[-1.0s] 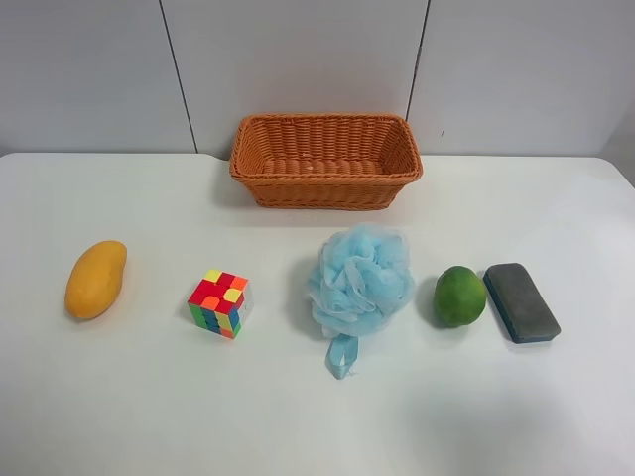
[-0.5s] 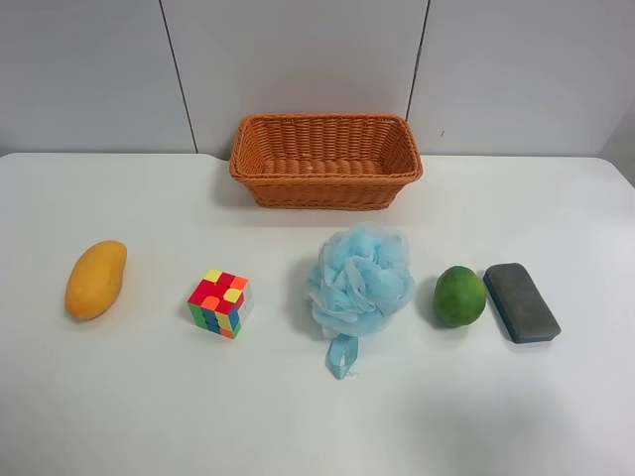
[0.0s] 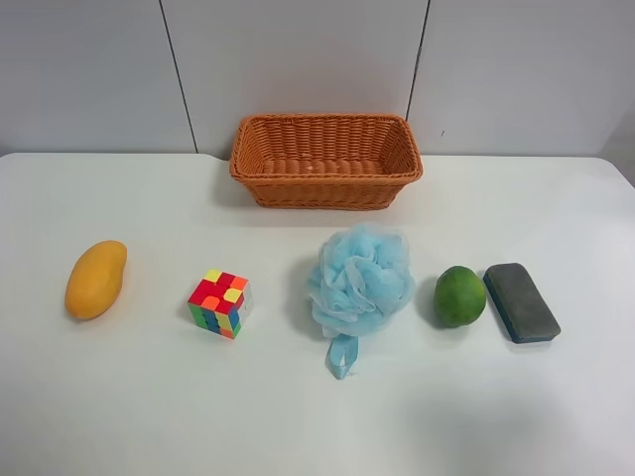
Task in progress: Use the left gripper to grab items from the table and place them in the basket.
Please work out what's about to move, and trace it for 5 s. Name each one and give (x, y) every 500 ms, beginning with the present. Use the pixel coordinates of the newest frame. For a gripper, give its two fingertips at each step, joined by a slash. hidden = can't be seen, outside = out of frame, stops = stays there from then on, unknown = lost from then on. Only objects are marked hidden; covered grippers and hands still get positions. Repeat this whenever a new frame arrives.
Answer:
multicolored puzzle cube: (220, 303) (220, 303) (220, 303) (220, 303) (220, 303) (220, 303) (220, 303) (220, 303) (216, 302) (220, 257) (250, 128)
black robot gripper: outside outside outside outside (214, 296)/(244, 302) (206, 294)/(234, 305) (213, 300)/(242, 312) (210, 305)/(243, 320) (207, 304)/(238, 318) (211, 261)/(241, 273) (239, 137)/(269, 146)

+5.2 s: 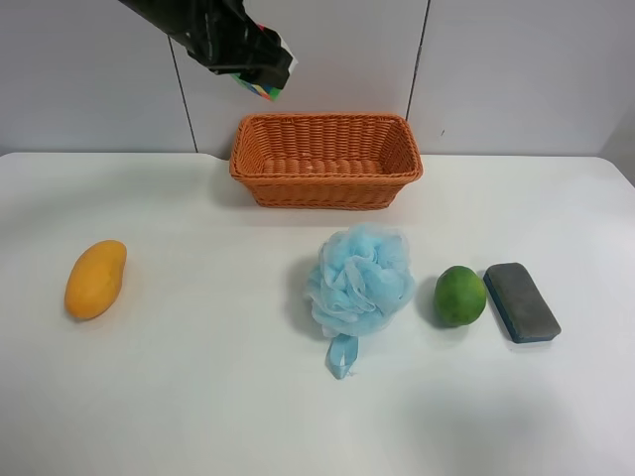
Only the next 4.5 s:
multicolored puzzle cube: (264, 65) (291, 125) (303, 154) (302, 159) stops
black robot gripper: (252, 77)/(282, 85) (283, 138)/(308, 140) (294, 161)/(323, 164) (291, 154)/(329, 162) (297, 148)/(332, 159) outside outside outside outside outside

